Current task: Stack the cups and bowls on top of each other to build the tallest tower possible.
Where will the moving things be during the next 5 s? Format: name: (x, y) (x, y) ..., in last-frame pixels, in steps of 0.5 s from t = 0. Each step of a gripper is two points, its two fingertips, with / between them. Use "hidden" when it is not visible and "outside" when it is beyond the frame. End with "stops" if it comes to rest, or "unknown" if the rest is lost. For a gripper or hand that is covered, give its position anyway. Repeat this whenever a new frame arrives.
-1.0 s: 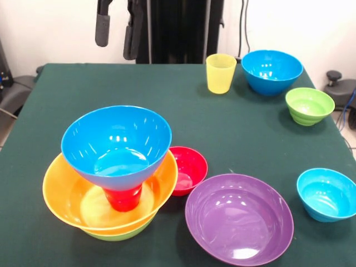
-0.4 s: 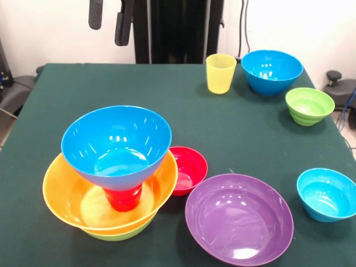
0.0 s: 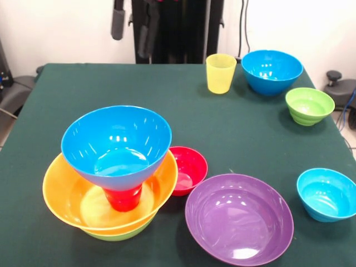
gripper: (142, 57)/(122, 43) (174, 85)/(155, 71) (182, 109)/(166, 92) (186, 124)/(173, 106) (206, 131)/(194, 112) (229, 129)/(215, 111) (225, 132)/(212, 113) (211, 147)/(200, 128) (212, 168)/(202, 150) (239, 180)/(228, 161) (255, 181)/(243, 162)

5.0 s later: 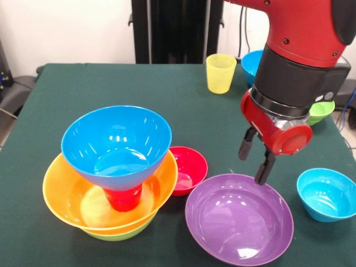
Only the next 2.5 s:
gripper: (255, 180)/(243, 162) (246, 191)/(235, 172) (241, 204)/(229, 186) (215, 189)/(206, 173) (185, 159)/(181, 145) (199, 155)/(195, 141)

